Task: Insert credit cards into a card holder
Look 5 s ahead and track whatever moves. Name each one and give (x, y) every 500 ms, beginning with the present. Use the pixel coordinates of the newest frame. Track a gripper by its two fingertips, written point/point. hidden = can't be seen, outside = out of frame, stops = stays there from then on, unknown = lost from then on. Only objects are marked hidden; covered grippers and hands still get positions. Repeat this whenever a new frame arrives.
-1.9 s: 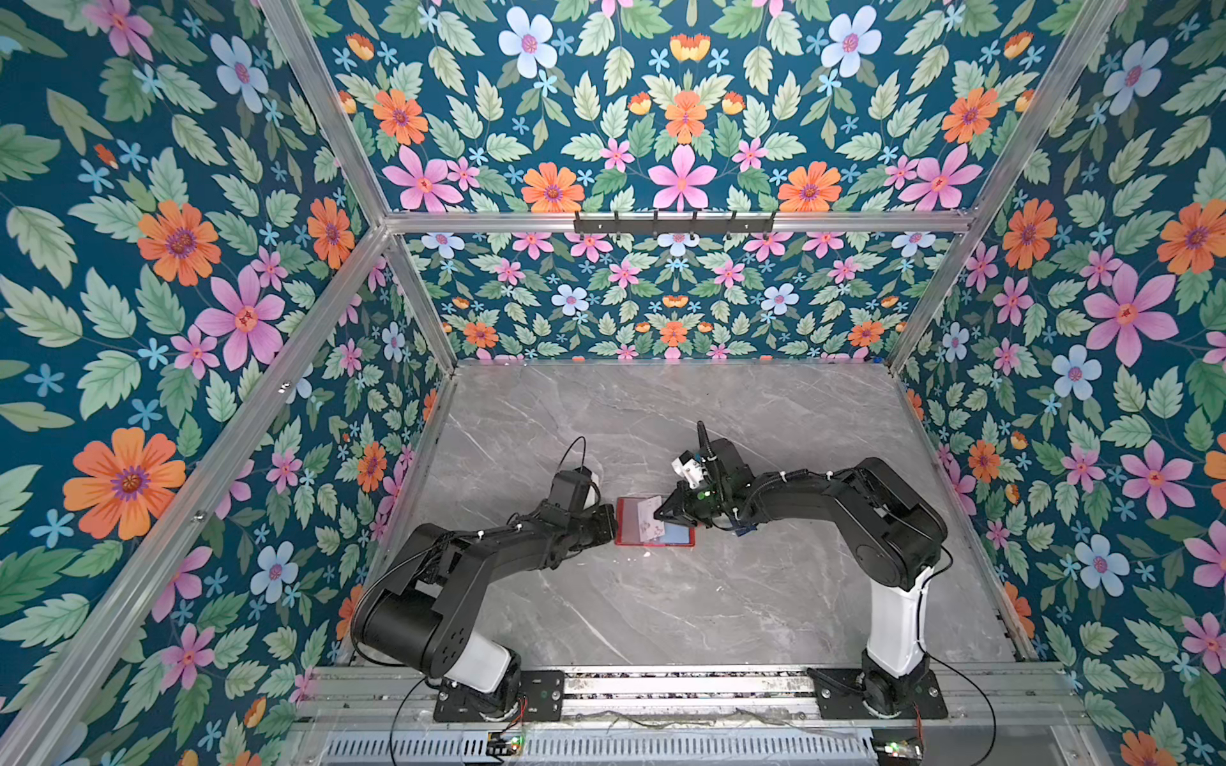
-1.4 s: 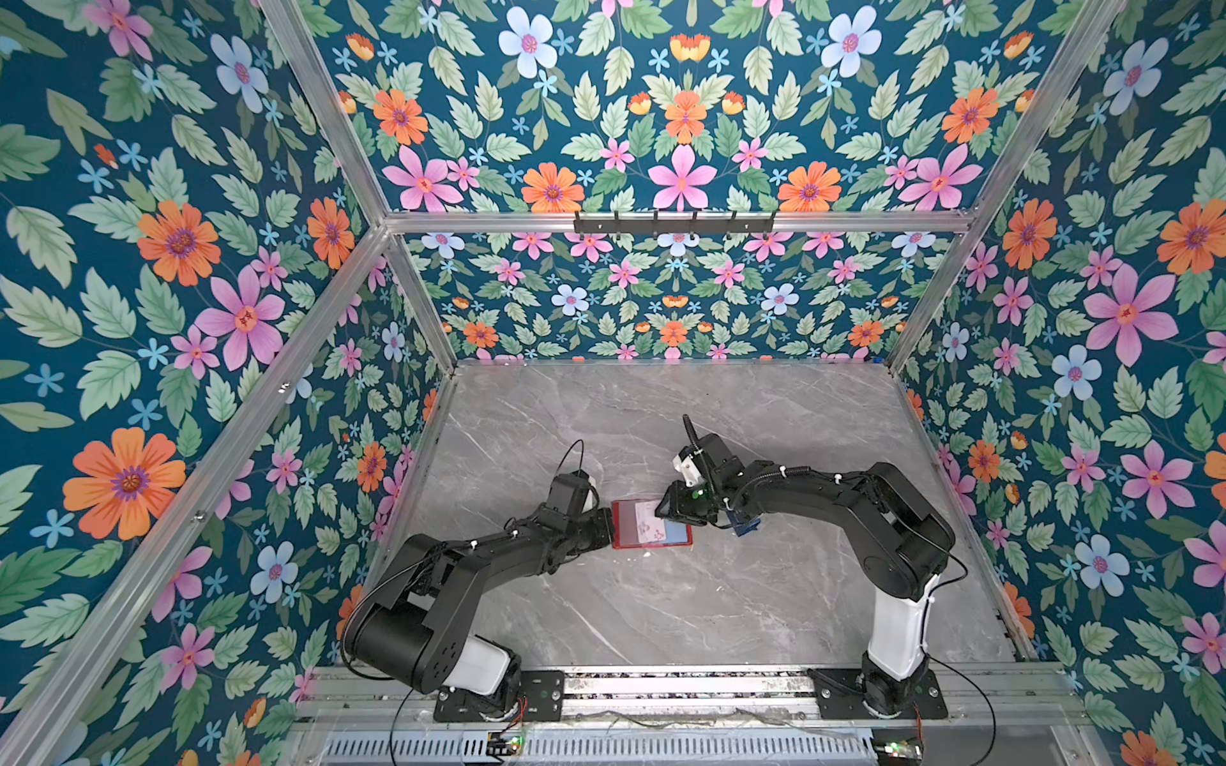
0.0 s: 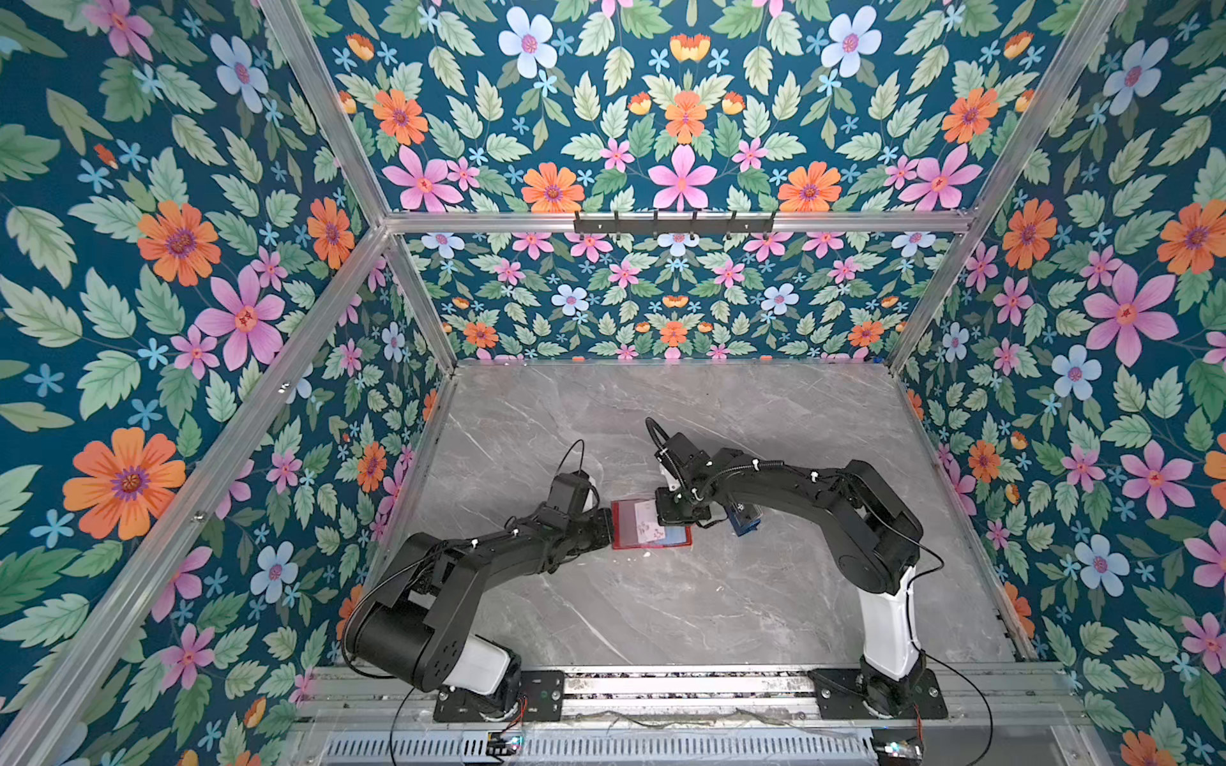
robot's left gripper: (614, 530)/(614, 530) (614, 530)/(614, 530) (614, 530)/(614, 530) (615, 530)/(615, 530) (615, 530)/(615, 530) (611, 527)/(611, 527) (614, 509)/(625, 507) (652, 513)/(659, 512) stops

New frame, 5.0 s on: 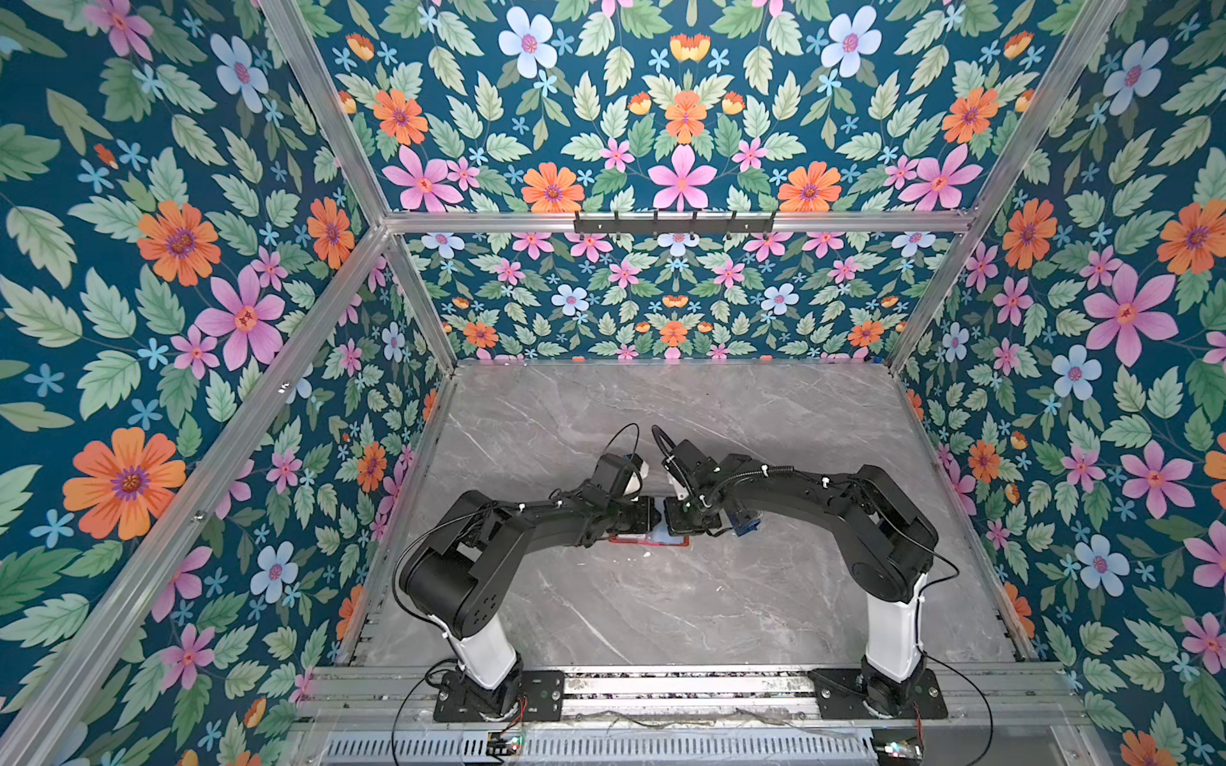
robot's left gripper: (658, 519)/(661, 518) (657, 516)/(657, 516) (657, 516)/(657, 516) (641, 507)/(651, 507) (625, 505)/(633, 505) (631, 521)/(637, 521) (639, 503)/(648, 503) (695, 490)/(710, 492) (716, 499)/(732, 501) stops
robot's right gripper: (674, 531)/(676, 530) (685, 525)/(689, 525) (678, 525)/(683, 525) (660, 520)/(672, 520) (645, 521)/(657, 521) (650, 523)/(655, 523) (668, 506)/(677, 506) (740, 493)/(754, 495) stops

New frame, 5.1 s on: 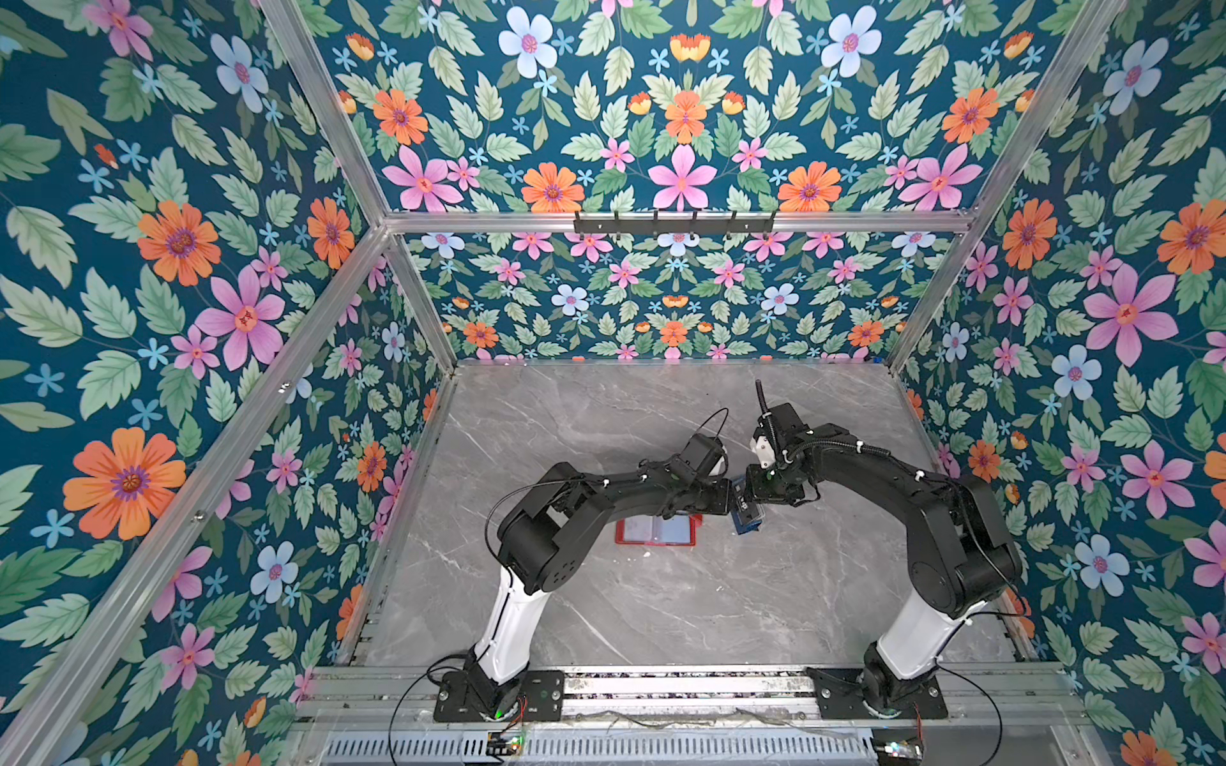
black credit card: (743, 502) (745, 502) (756, 502) (762, 502) stops

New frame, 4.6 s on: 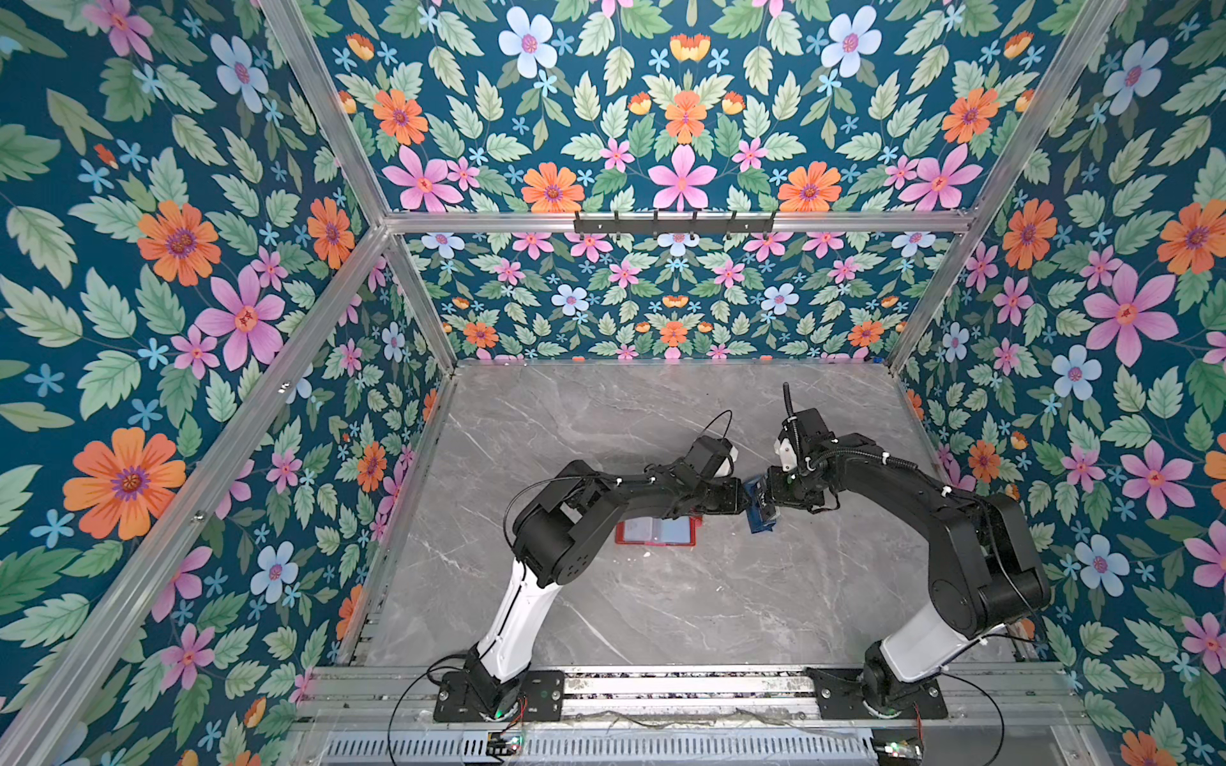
black credit card: (770, 496) (770, 496) (770, 496) (772, 496) (773, 495) (777, 492) (768, 483) (731, 488) (696, 501) (679, 512) (672, 517)
robot's left gripper: (741, 502)/(749, 502) (741, 502)/(749, 502) (741, 502)/(749, 502) (741, 502)/(749, 502) (741, 502)/(749, 502) (741, 502)/(749, 501) (735, 482)/(748, 483) (650, 488)/(664, 488) (607, 518)/(620, 516) (617, 518)/(626, 516) (619, 520)/(623, 519)
robot's right gripper: (766, 500)/(779, 501) (761, 502)/(776, 504) (765, 499)/(778, 500) (771, 495)/(782, 496) (774, 495)/(781, 495) (774, 494)/(774, 494) (767, 488)/(768, 488) (726, 492)/(727, 492) (693, 503)/(694, 503) (677, 514)/(678, 515) (671, 518)/(672, 519)

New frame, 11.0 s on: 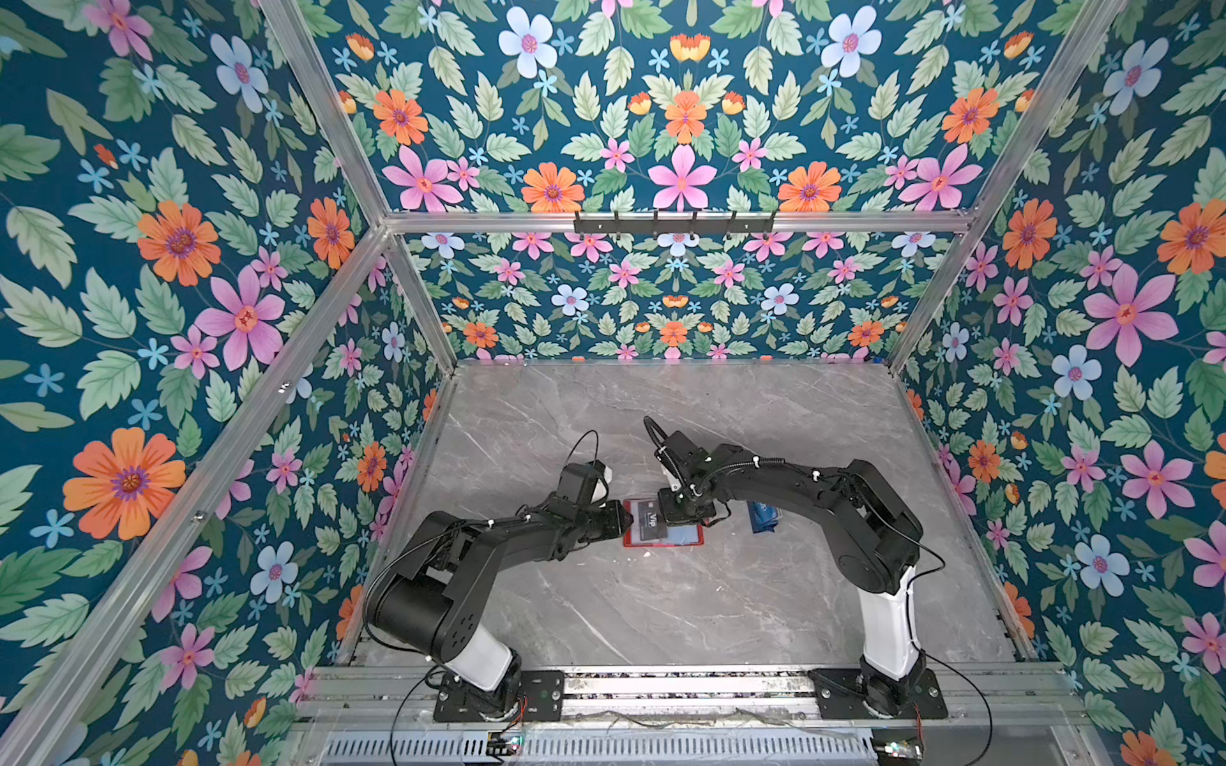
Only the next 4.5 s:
robot's left gripper: (624, 521)/(632, 520) (625, 522)/(633, 520) (625, 522)/(633, 520) (623, 521)/(631, 520) (628, 499)/(639, 498) (668, 515)/(677, 516) stops
robot's right gripper: (667, 520)/(674, 520) (659, 523)/(670, 521) (657, 524)/(671, 521) (671, 520)/(687, 516) (685, 511)/(698, 510) (685, 526)/(692, 525) (690, 528)/(695, 528) stops

